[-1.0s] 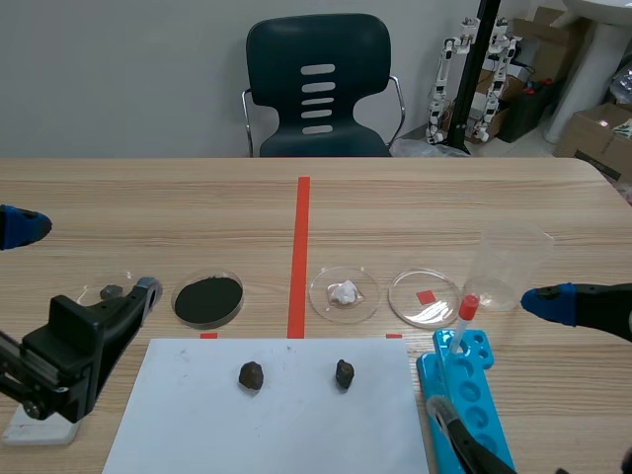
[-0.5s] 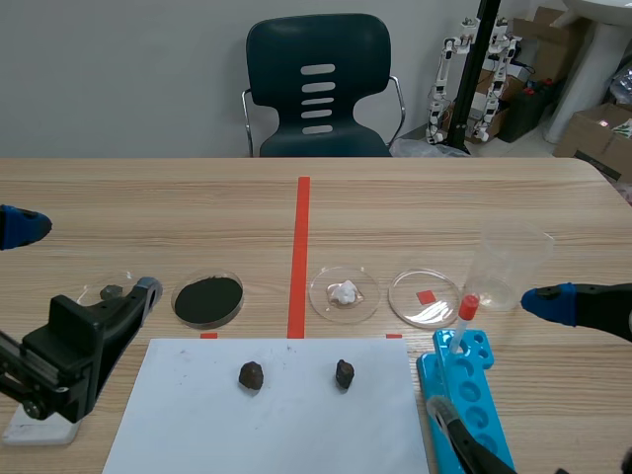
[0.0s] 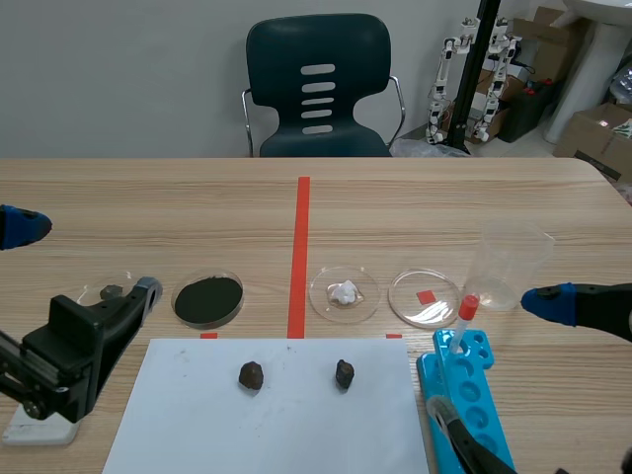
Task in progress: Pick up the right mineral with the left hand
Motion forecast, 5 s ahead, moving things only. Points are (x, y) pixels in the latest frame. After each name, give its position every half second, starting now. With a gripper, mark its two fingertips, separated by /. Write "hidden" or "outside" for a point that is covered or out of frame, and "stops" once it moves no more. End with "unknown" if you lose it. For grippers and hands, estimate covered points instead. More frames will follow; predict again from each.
robot's left gripper: (42, 229)/(141, 279) (79, 242)/(170, 294) (139, 287)/(214, 327) (213, 314)/(287, 346) (279, 328)/(355, 361) (300, 340)/(377, 368) (308, 351)/(386, 379) (312, 345)/(390, 371) (323, 358)/(365, 373) (332, 361)/(356, 370) (340, 365)/(350, 368)

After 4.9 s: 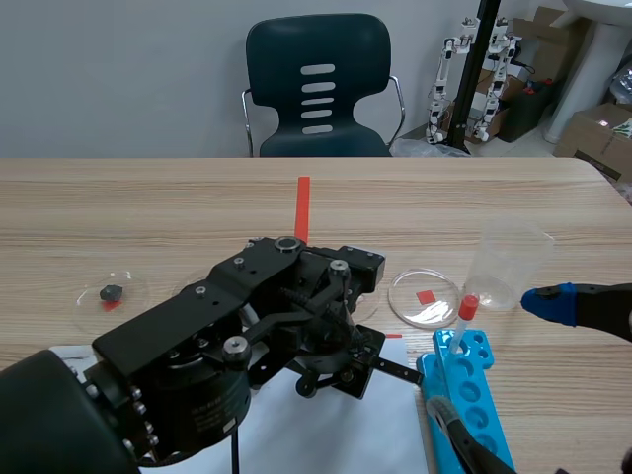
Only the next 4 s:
dark mineral rock: hidden hidden hidden hidden (71, 281) (62, 286) (54, 291) stops
robot's left gripper: (340, 364)/(350, 368) (316, 350)/(326, 353) (222, 268)/(231, 270) (109, 267)/(120, 272) (45, 291)/(57, 296) (37, 295)/(49, 300) stops

